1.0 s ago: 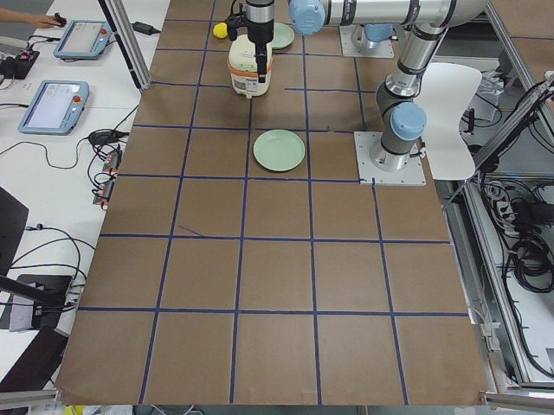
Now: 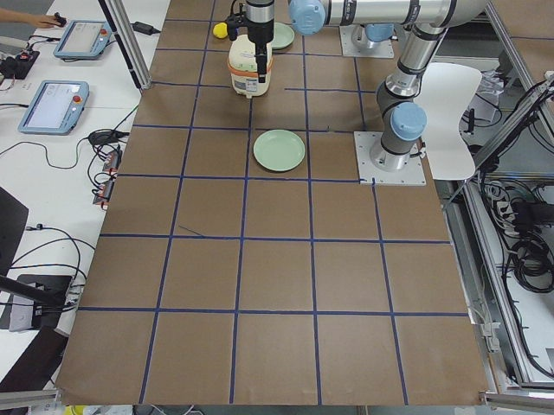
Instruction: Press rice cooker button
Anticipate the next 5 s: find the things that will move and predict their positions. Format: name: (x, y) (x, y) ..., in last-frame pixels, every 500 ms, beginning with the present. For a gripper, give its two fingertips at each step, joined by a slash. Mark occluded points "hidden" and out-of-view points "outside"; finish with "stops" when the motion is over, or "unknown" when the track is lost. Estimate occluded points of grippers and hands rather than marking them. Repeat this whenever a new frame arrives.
left gripper: (257, 25)/(257, 25) (255, 27)/(255, 27) (254, 30)/(254, 30) (253, 32)/(253, 32) (252, 35)/(252, 35) (252, 38)/(252, 38) (252, 39)/(252, 39) (252, 41)/(252, 41) stops

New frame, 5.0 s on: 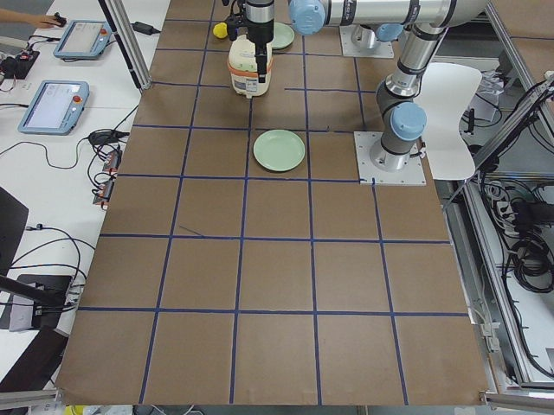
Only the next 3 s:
left gripper: (252, 45)/(252, 45) (252, 40)/(252, 40) (253, 35)/(253, 35) (253, 31)/(253, 31) (255, 28)/(255, 28) stops

